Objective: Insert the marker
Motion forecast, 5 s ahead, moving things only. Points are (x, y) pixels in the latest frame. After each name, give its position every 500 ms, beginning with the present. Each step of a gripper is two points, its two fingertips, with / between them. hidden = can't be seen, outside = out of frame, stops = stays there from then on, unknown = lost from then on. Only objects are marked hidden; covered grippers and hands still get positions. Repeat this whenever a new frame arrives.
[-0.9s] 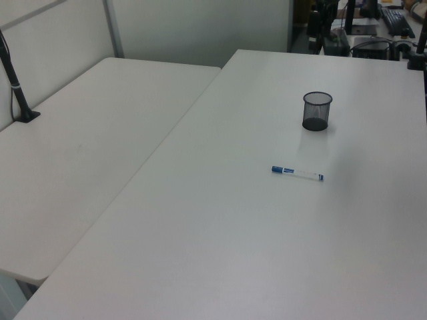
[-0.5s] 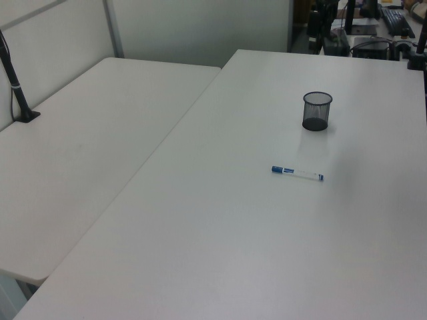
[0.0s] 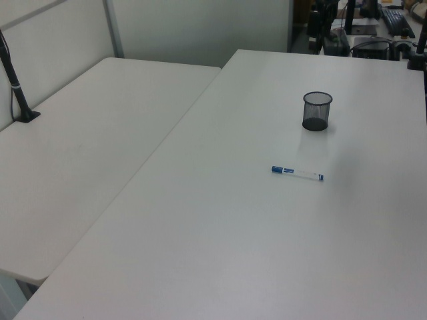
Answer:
blue and white marker: (298, 173) (298, 173) (298, 173) (298, 173) (298, 173) (296, 170) (292, 156) (304, 94) (308, 76) (306, 84) (308, 96)
gripper: (325, 37)/(313, 49) (322, 47)/(318, 61) (304, 99)/(299, 114) (291, 137)/(283, 153) (287, 153)/(278, 167) (285, 166)/(279, 175) (278, 165)/(276, 168) (287, 84)/(285, 86) (296, 67)/(294, 69) (293, 77)/(292, 79) (293, 82)/(291, 85)

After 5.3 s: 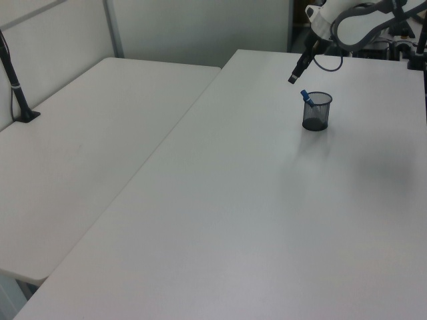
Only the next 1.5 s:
gripper: (296, 74)/(291, 82) (312, 47)/(305, 57) (330, 24)/(318, 32) (331, 26)/(319, 35)

